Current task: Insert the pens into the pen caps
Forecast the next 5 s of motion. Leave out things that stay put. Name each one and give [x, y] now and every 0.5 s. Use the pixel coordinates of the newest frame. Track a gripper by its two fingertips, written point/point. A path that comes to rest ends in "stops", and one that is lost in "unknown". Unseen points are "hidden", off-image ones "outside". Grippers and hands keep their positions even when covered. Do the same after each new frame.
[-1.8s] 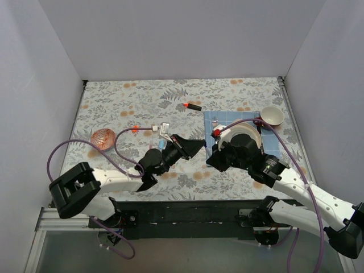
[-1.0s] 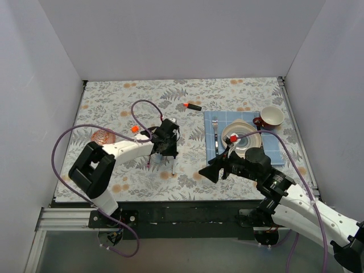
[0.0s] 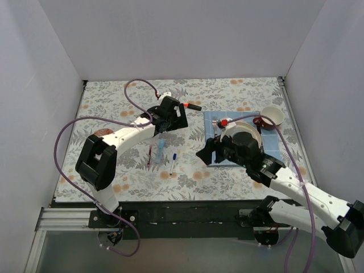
black highlighter with orange tip: [192, 106] [192, 106] [192, 106] [192, 106] [191, 107] [190, 109] [191, 129] [189, 143] [185, 145] [186, 148] [189, 151]
robot's left gripper: [167, 127]/[185, 123] [152, 131]/[171, 128] [147, 132]/[168, 132] [148, 130]/[168, 132] [148, 131]/[168, 132] [146, 131]/[167, 131] [150, 136]/[169, 130] [168, 139]/[182, 134] [177, 138]/[185, 136] [184, 140]/[186, 139] [191, 144]/[192, 145]
robot's right gripper: [197, 152]/[209, 146] [198, 103]/[210, 102] [190, 101]/[201, 100] [190, 106]/[199, 106] [189, 109]/[196, 107] [190, 111]/[191, 110] [195, 133]/[197, 132] [189, 148]/[191, 147] [184, 147]/[186, 146] [184, 149]/[186, 148] [185, 158]/[188, 155]

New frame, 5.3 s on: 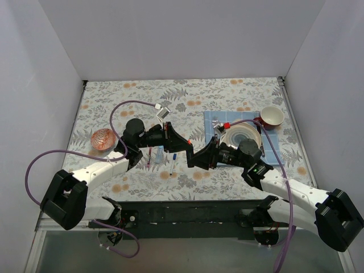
black highlighter with orange tip: [190, 154] [190, 153] [198, 149] [206, 146] [213, 147] [216, 146] [218, 144] [218, 144] [216, 145] [207, 148] [185, 149]
orange highlighter cap: hidden hidden hidden hidden [135, 129] [135, 129] hidden hidden hidden [150, 121] [168, 121]
robot's left gripper: [192, 145]/[193, 146] [192, 144]/[192, 145] [183, 132]/[191, 136] [144, 113]/[165, 111] [131, 124]/[144, 133] [131, 124]/[141, 133] [130, 126]/[139, 134] [132, 127]/[138, 133] [135, 136]/[139, 139] [143, 132]/[147, 134] [170, 121]/[173, 121]
robot's right gripper: [187, 161]/[188, 158] [187, 160]/[187, 159] [190, 158]/[190, 158] [204, 152]/[204, 152] [210, 152]/[210, 152] [213, 152]/[213, 152] [215, 149]/[215, 149] [215, 149]/[215, 149] [215, 149]/[215, 149] [205, 154]/[205, 154] [183, 155]/[183, 155]

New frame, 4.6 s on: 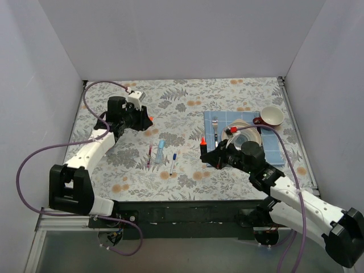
black highlighter with orange tip: [204, 150] [179, 148] [178, 144] [178, 142] [180, 141] [179, 139] [184, 139] [186, 144] [186, 146] stops
orange highlighter cap: [150, 121] [175, 121] [176, 122] [176, 125] [177, 129] [176, 128] [183, 129] [185, 134] [185, 136] stops
robot's left gripper: [148, 122]/[152, 123] [175, 122]/[178, 122] [175, 123]/[179, 123] [175, 125]/[179, 125] [176, 131]/[180, 131] [174, 132]/[182, 132] [177, 135]/[185, 139] [182, 135]/[186, 143] [187, 142]/[188, 147] [187, 146]/[187, 148] [187, 146]/[187, 150]
robot's right gripper: [202, 156]/[202, 156] [178, 154]/[178, 154] [177, 149]/[177, 149] [178, 148]/[178, 148] [179, 146]/[179, 146] [177, 144]/[178, 144] [183, 144]/[183, 144] [184, 151]/[185, 150] [183, 154]/[183, 153] [182, 155]/[182, 153] [179, 157]/[180, 156]

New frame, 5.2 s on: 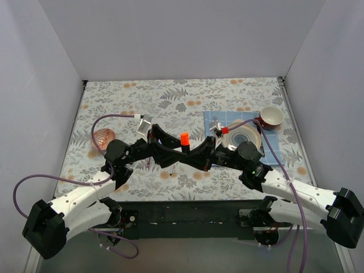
black highlighter with orange tip: [185, 148] [184, 151] [184, 156] [185, 157] [185, 158] [190, 156] [197, 148] [202, 140] [203, 140] [196, 154] [185, 168]
orange highlighter cap: [185, 139] [183, 141] [183, 146] [182, 148] [181, 150] [188, 146] [191, 141] [195, 133] [200, 131] [198, 144] [187, 159]
robot's left gripper: [186, 143]/[187, 154] [184, 131]/[188, 142] [187, 141]/[188, 144] [187, 144]/[186, 146] [187, 146]/[186, 148] [193, 144]/[193, 145] [193, 142]/[193, 143] [200, 131]/[200, 132] [209, 128]/[209, 130] [198, 134]/[200, 135] [190, 159]/[192, 159]
robot's right gripper: [180, 158]/[180, 157] [179, 161]/[179, 160] [179, 164]/[179, 163] [182, 166]/[181, 165] [183, 168]/[183, 167] [188, 166]/[188, 166] [199, 154]/[199, 153] [201, 146]/[201, 145] [202, 147]/[202, 146] [209, 153]/[211, 143] [208, 150]/[213, 143]

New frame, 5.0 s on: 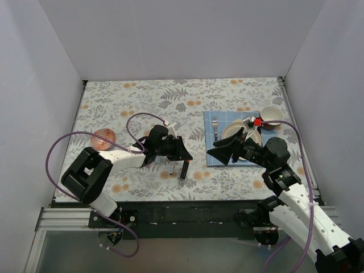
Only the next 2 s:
robot's left gripper: [190, 158]/[192, 158] [183, 154]/[196, 154] [180, 127]/[196, 133] [175, 129]/[188, 140] [176, 129]/[189, 141]
robot's right gripper: [208, 150]/[213, 143] [209, 150]/[215, 143] [212, 144]/[224, 138] [217, 136]/[232, 133] [218, 134]/[233, 132]

